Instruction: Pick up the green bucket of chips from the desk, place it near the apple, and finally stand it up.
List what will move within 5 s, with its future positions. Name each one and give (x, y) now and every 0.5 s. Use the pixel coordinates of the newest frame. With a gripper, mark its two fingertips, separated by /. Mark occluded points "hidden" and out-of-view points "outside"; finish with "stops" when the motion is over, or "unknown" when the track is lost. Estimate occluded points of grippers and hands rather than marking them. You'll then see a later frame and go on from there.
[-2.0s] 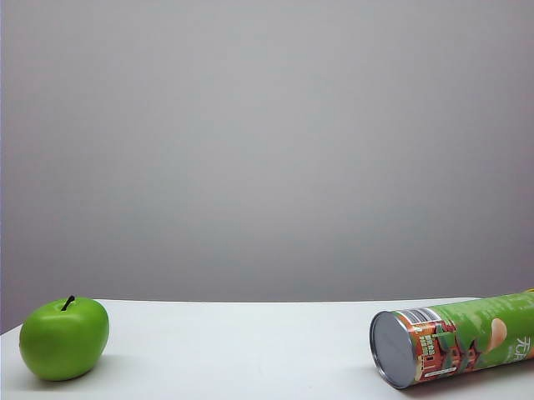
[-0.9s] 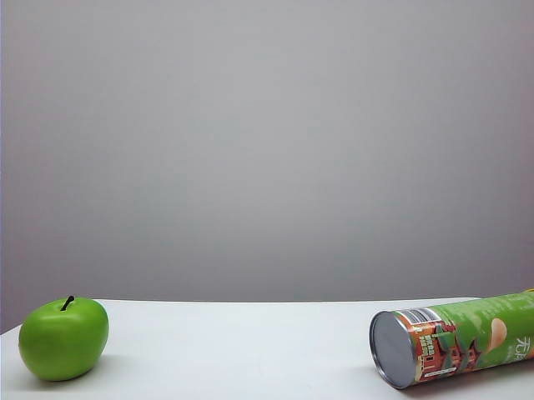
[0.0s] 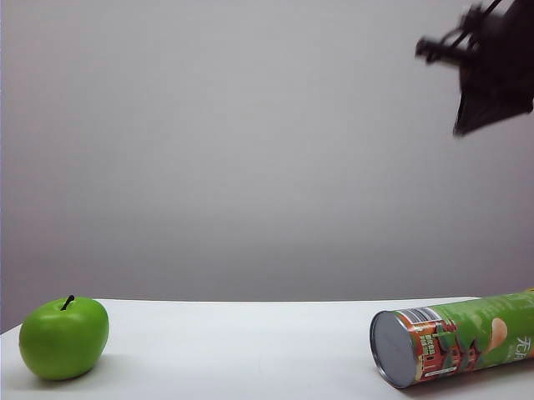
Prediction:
green chips can: (469, 337) (469, 337) (468, 337) (467, 337) (466, 337) (467, 338) (447, 301) (361, 186) (256, 170) (186, 222) (170, 266)
left gripper: outside (161, 43)/(166, 37) (163, 41)/(168, 34) (162, 40)/(167, 34) (162, 40)/(167, 34) (165, 53)/(170, 46) (168, 52)/(173, 46) (179, 33)/(184, 26) outside outside outside
right gripper: (456, 136)/(464, 133) (460, 185)/(532, 213) (478, 224)/(532, 244) (481, 266)/(532, 287) (483, 306)/(532, 329) (487, 320)/(532, 337) (465, 283)/(498, 311) (380, 174)/(357, 150) (264, 137)/(238, 124) (183, 180)/(160, 173) (166, 216)/(138, 213)

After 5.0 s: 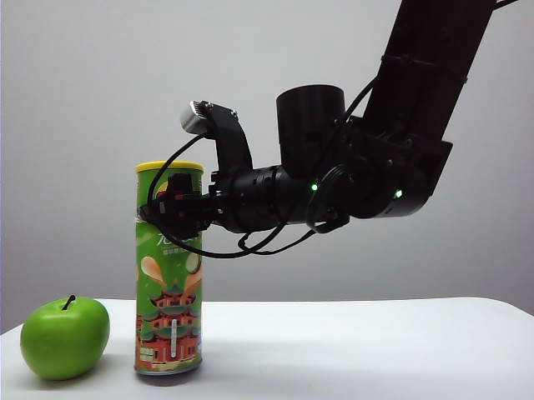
right gripper: (165, 218)/(137, 215) (157, 234)/(128, 232) (199, 223)/(170, 221) (279, 169)/(249, 163) outside outside outside outside outside outside outside

